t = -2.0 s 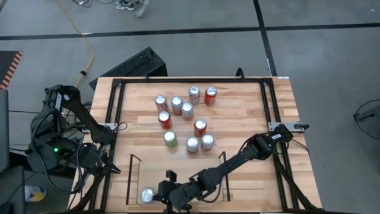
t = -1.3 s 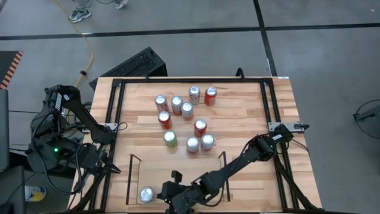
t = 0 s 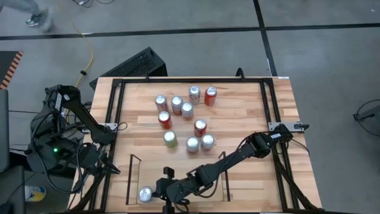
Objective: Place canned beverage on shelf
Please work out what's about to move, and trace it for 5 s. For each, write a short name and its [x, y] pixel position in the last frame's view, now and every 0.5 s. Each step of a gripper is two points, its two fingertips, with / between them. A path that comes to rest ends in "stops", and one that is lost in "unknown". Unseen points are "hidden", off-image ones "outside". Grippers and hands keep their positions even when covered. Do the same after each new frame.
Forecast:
robot's left gripper: [121, 173]/[121, 173] [127, 160]/[127, 161] [148, 126]/[147, 137] [152, 85]/[157, 95] [155, 85]/[162, 92] [157, 91]/[164, 99] [154, 91]/[162, 99] [155, 98]/[163, 106] [159, 100]/[166, 107] [160, 98]/[167, 106] [161, 97]/[169, 105]
robot's right gripper: [152, 195]/[152, 195] [158, 196]/[158, 196] [192, 177]/[193, 171] [208, 167]/[209, 159] [209, 163]/[211, 155] [211, 160]/[213, 152] [210, 155]/[213, 148] [210, 153]/[212, 146] [209, 150]/[212, 143] stops

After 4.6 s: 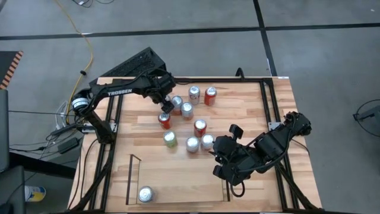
silver soda can: [165, 104] [165, 104] [165, 103] [157, 115] [147, 128] [144, 162] [146, 172] [147, 173] stops
robot's left gripper: [160, 98]/[168, 106] [162, 96]/[169, 105] [163, 100]/[169, 107] [160, 98]/[164, 107] [148, 121]/[142, 133] [146, 155]/[134, 164] [148, 170]/[134, 173] [152, 170]/[138, 171] [152, 171]/[138, 172] stops
robot's right gripper: [210, 150]/[213, 143] [210, 150]/[213, 143] [210, 150]/[213, 143] [210, 150]/[213, 143] [207, 152]/[209, 145] [205, 155]/[207, 147] [205, 157]/[207, 149] [203, 160]/[205, 152] [204, 159]/[206, 152] [205, 158]/[207, 150] [206, 156]/[208, 149]

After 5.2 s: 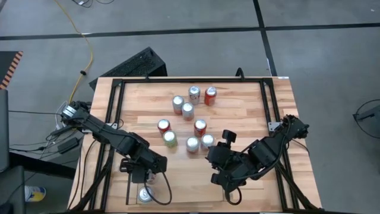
robot's left gripper: [155, 173]/[141, 174] [154, 173]/[141, 173] [154, 173]/[141, 174] [155, 173]/[141, 174] [155, 173]/[139, 175] [155, 160]/[140, 166] [144, 129]/[137, 147] [128, 123]/[124, 145] [128, 128]/[124, 150] stops
robot's right gripper: [206, 155]/[209, 148] [207, 154]/[209, 146] [207, 153]/[209, 145] [207, 153]/[209, 145] [207, 153]/[209, 146] [202, 147]/[205, 140] [170, 139]/[170, 138] [161, 148]/[161, 148] [153, 152]/[153, 152] [152, 157]/[152, 157] [151, 161]/[151, 161]

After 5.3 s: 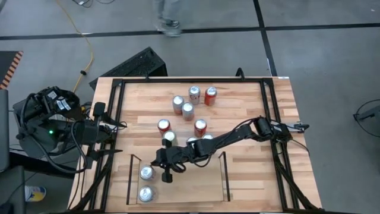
robot's left gripper: [128, 128]/[124, 150] [128, 129]/[123, 151] [128, 129]/[123, 151] [128, 123]/[125, 145] [138, 96]/[139, 116] [142, 94]/[141, 113] [142, 95]/[140, 114] [142, 95]/[140, 114] [141, 95]/[140, 114] stops
robot's right gripper: [151, 165]/[151, 165] [152, 169]/[152, 169] [148, 162]/[148, 162] [155, 143]/[155, 143] [193, 107]/[195, 102] [190, 93]/[194, 83] [190, 93]/[195, 85] [191, 95]/[195, 87] [194, 93]/[195, 91] [190, 88]/[194, 79] [193, 95]/[199, 85]

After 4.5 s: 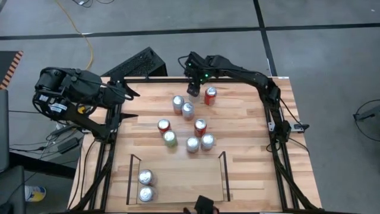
silver soda can: [194, 95] [193, 92] [192, 90] [190, 89] [187, 118] [184, 153] hidden hidden hidden hidden [182, 161]
robot's left gripper: [140, 96]/[139, 115] [141, 98]/[138, 116] [141, 98]/[138, 116] [140, 98]/[138, 116] [140, 101]/[138, 119] [140, 106]/[137, 124] [144, 115]/[140, 132] [145, 115]/[141, 133] [145, 115]/[141, 133] [144, 116]/[140, 134] [136, 121]/[130, 139]
robot's right gripper: [190, 88]/[194, 79] [193, 95]/[199, 85] [193, 93]/[196, 86] [191, 89]/[194, 81] [184, 122]/[186, 111] [184, 158]/[184, 147] [191, 165]/[190, 154] [191, 171]/[189, 159] [186, 170]/[185, 156] [186, 162]/[187, 147] [192, 158]/[192, 158]

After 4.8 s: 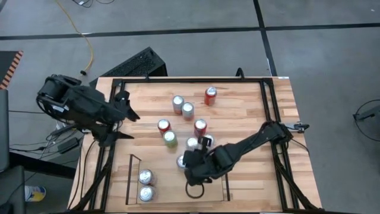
silver soda can: [183, 162] [180, 161] [177, 160] [173, 159] [173, 159] [173, 159] [173, 159] [173, 159] [172, 159] [169, 159] [162, 158]
robot's left gripper: [140, 119]/[134, 138] [134, 120]/[128, 139] [134, 119]/[128, 138] [150, 126]/[144, 145] [173, 143]/[168, 161] [178, 147]/[177, 163] [176, 148]/[176, 164] [175, 150]/[175, 166] [175, 154]/[174, 164] [170, 158]/[168, 168] [162, 150]/[159, 160]
robot's right gripper: [191, 158]/[192, 156] [193, 160]/[193, 160] [182, 162]/[182, 162] [189, 160]/[189, 160] [208, 163]/[208, 163] [211, 168]/[211, 168] stops

